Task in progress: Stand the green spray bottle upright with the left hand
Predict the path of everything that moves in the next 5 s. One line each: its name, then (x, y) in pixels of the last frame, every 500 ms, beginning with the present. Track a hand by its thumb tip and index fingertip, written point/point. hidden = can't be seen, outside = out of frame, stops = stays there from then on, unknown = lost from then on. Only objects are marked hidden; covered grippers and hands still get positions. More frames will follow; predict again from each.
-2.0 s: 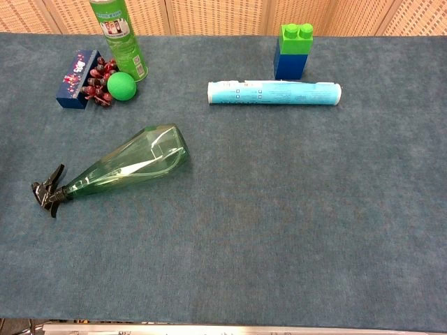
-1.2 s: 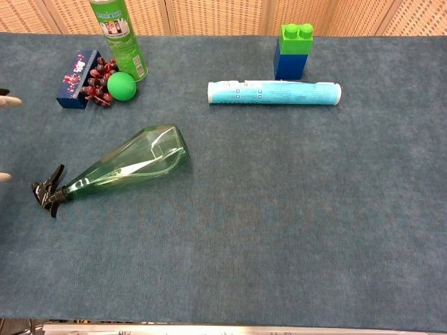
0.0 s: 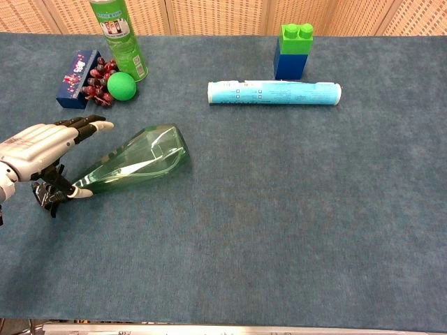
green spray bottle: (124, 165) (124, 165) (131, 163) (137, 169) (134, 171) (134, 171) (134, 171) (132, 175) stops
left hand: (92, 194)/(112, 126) (89, 189)/(107, 123) (85, 177)/(100, 112) (92, 156)/(106, 92) (75, 149)/(93, 83) (96, 126)/(117, 54) (145, 145)/(176, 77) (149, 156)/(184, 91) (137, 163)/(176, 97) (126, 162)/(163, 94) (142, 147)/(180, 82)

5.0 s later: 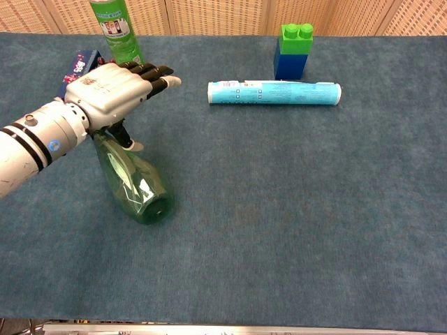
green spray bottle: (133, 176) (133, 176) (130, 178) (125, 181) (127, 179) (129, 178) (130, 177) (130, 177) (129, 178) (127, 189) (126, 205)
left hand: (142, 147)/(180, 82) (156, 152)/(196, 91) (145, 162)/(185, 102) (129, 164)/(171, 102) (118, 147)/(154, 82) (106, 135)/(141, 67) (82, 166)/(130, 106) (86, 185)/(140, 133) (99, 188)/(149, 148) (100, 199)/(144, 169) (96, 210)/(149, 175)

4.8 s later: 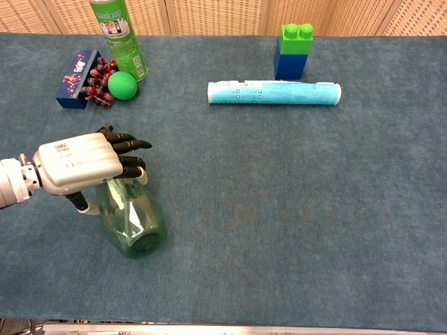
green spray bottle: (126, 203) (126, 208) (126, 207) (126, 207) (127, 207) (128, 208) (112, 214) (118, 212) (123, 211) (123, 209) (116, 202)
left hand: (98, 211)/(145, 182) (92, 207)/(154, 164) (80, 167)/(136, 115) (99, 159)/(151, 98) (129, 177)/(181, 115) (141, 195)/(191, 139) (118, 202)/(166, 146) (127, 204)/(181, 145) (137, 208)/(196, 148) (149, 221)/(207, 169) (137, 209)/(181, 179)

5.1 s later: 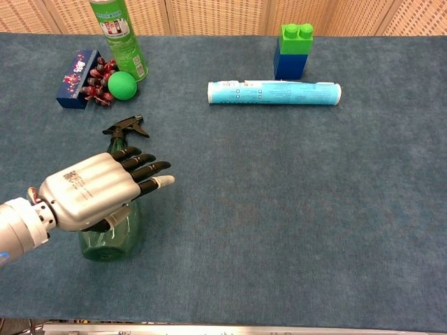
green spray bottle: (114, 201) (102, 194) (101, 192) (106, 193) (106, 193) (97, 193) (83, 191) (74, 189) stops
left hand: (130, 209)/(174, 180) (100, 202)/(144, 171) (96, 205)/(148, 154) (115, 217)/(175, 162) (118, 232)/(185, 180) (98, 242)/(170, 196) (70, 234)/(143, 187) (48, 225)/(116, 167) (45, 224)/(101, 162) (55, 220)/(97, 200) (36, 232)/(75, 221)

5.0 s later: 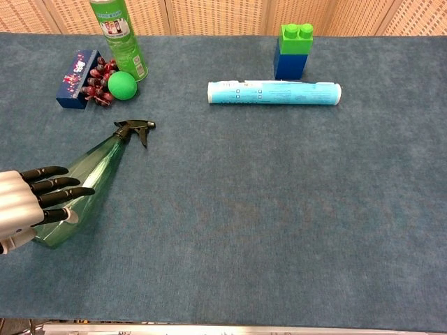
green spray bottle: (76, 190) (75, 186) (68, 179) (59, 170) (56, 168) (56, 169) (56, 169) (56, 169) (56, 169) (54, 170) (51, 175)
left hand: (36, 232)/(75, 221) (21, 232)/(52, 223) (0, 220)/(27, 210) (0, 210)/(8, 196) outside (0, 192)/(14, 127) (11, 193)/(40, 127) (36, 197)/(71, 133) (42, 202)/(76, 143) (34, 203)/(67, 146) (32, 203)/(64, 153)

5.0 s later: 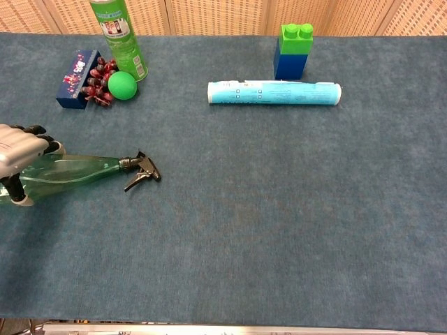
green spray bottle: (51, 175) (51, 173) (53, 168) (56, 164) (59, 176) (92, 179) (106, 180) (107, 181) (107, 181) (107, 181) (113, 181)
left hand: (32, 203)/(64, 153) (33, 201)/(62, 150) (39, 196)/(63, 144) (42, 193)/(64, 141) (44, 203)/(71, 154) (69, 202)/(104, 156) (79, 199)/(118, 156) (78, 204)/(119, 157) (92, 202)/(130, 158) (95, 201)/(128, 161) (101, 200)/(133, 163)

